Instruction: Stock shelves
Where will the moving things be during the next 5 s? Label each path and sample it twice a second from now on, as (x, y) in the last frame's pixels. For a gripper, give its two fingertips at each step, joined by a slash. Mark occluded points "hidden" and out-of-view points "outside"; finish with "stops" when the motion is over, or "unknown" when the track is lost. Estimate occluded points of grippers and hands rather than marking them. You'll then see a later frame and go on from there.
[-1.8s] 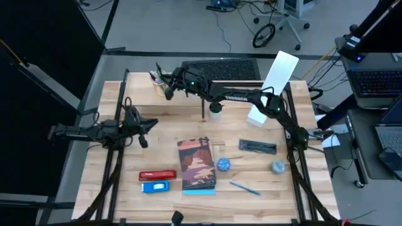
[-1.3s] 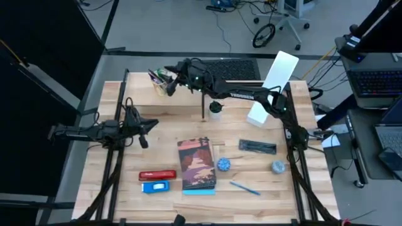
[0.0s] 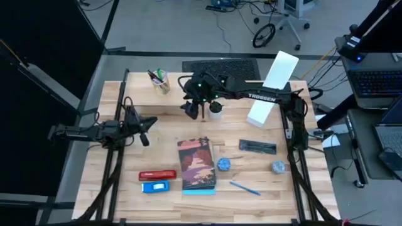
blue pen: (245, 188) (245, 188) (245, 188) (245, 188) (245, 188) (245, 188) (245, 187) (245, 186) (237, 172) (225, 149) (209, 119)
right gripper: (183, 98)/(180, 107) (187, 98)/(185, 107) (221, 117)/(221, 126) (235, 147)/(238, 150) (239, 182)/(243, 176) (240, 189)/(244, 183) (240, 187)/(242, 184) (240, 185)/(241, 182) (234, 172)/(235, 169) (225, 151)/(226, 149) (211, 117)/(211, 118)

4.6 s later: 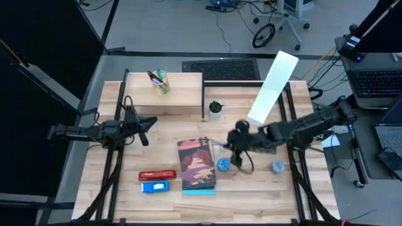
blue pen: (222, 145) (206, 113) (191, 125) (188, 127) (188, 127) (188, 127) (188, 127) hidden hidden hidden hidden
left gripper: (157, 117)/(157, 119) (157, 117)/(157, 119) (157, 117)/(157, 119) (156, 114)/(156, 117) (172, 115)/(172, 118) (186, 120)/(186, 125) (188, 126)/(189, 135) (187, 128)/(189, 139) stops
right gripper: (224, 147)/(224, 144) (207, 109)/(207, 111) (206, 108)/(206, 109) (209, 108)/(208, 115) (214, 111)/(212, 120) (219, 114)/(217, 123) (222, 116)/(220, 125) stops

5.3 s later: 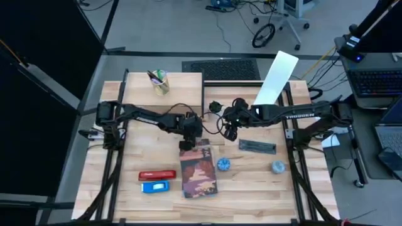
left gripper: (189, 129)/(187, 141) (190, 129)/(187, 141) (190, 129)/(187, 141) (189, 130)/(187, 140) (188, 130)/(186, 139) (187, 130)/(185, 137) (186, 129)/(184, 137) (186, 130)/(185, 135) (186, 132)/(185, 135) (189, 133)/(188, 135) (192, 129)/(191, 131)

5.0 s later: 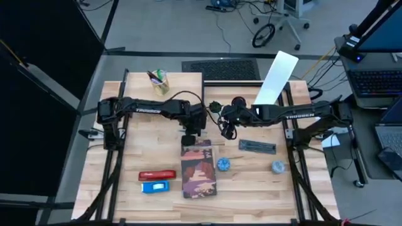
blue pen: (193, 131) hidden hidden (166, 56) (165, 66) (164, 71) hidden hidden (160, 77) stops
left gripper: (192, 130)/(192, 132) (186, 100)/(186, 102) (179, 69)/(180, 72) (168, 53)/(169, 55) (165, 66)/(167, 68) (165, 68)/(166, 70) (162, 64)/(168, 69) (162, 61)/(168, 66) (167, 64)/(173, 71) (171, 77)/(175, 86) (170, 103)/(172, 112)
right gripper: (222, 114)/(220, 123) (225, 109)/(222, 117) (228, 103)/(224, 111) (229, 103)/(225, 110) (229, 103)/(225, 110) (229, 103)/(225, 110) (229, 103)/(225, 110) (228, 102)/(224, 110) (224, 101)/(219, 110) (222, 116)/(218, 131) (229, 128)/(226, 142)

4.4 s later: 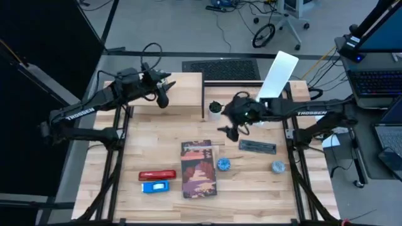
red stapler: (158, 175) (158, 175) (158, 175) (158, 175) (158, 175) (158, 174) (159, 173) (157, 167) (148, 146) (140, 122) (138, 102)
left gripper: (171, 73)/(176, 82) (170, 99)/(172, 108) (169, 124)/(168, 134) (164, 148)/(161, 160) (159, 168)/(155, 181) (158, 168)/(155, 180) (157, 169)/(156, 179) (153, 164)/(156, 173) (144, 144)/(150, 149) (137, 121)/(144, 123) (134, 101)/(142, 103)
right gripper: (221, 114)/(217, 129) (228, 126)/(225, 140) (234, 136)/(231, 149) (238, 137)/(232, 150) (240, 138)/(234, 151) (240, 138)/(233, 151) (240, 138)/(232, 151) (239, 138)/(232, 151) (239, 137)/(231, 150) (237, 134)/(230, 147) (237, 132)/(229, 145)

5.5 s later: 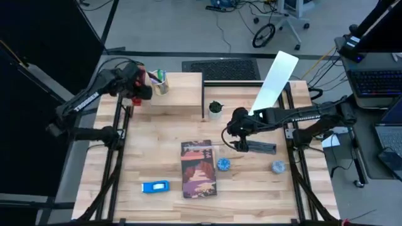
left gripper: (134, 85)/(143, 87) (134, 85)/(143, 87) (133, 84)/(145, 87) (131, 73)/(142, 81) (140, 87)/(150, 96) (165, 106)/(171, 118) (184, 127)/(184, 144) (192, 129)/(191, 146) (178, 140)/(175, 156) (170, 158)/(165, 174) (162, 176)/(155, 191)

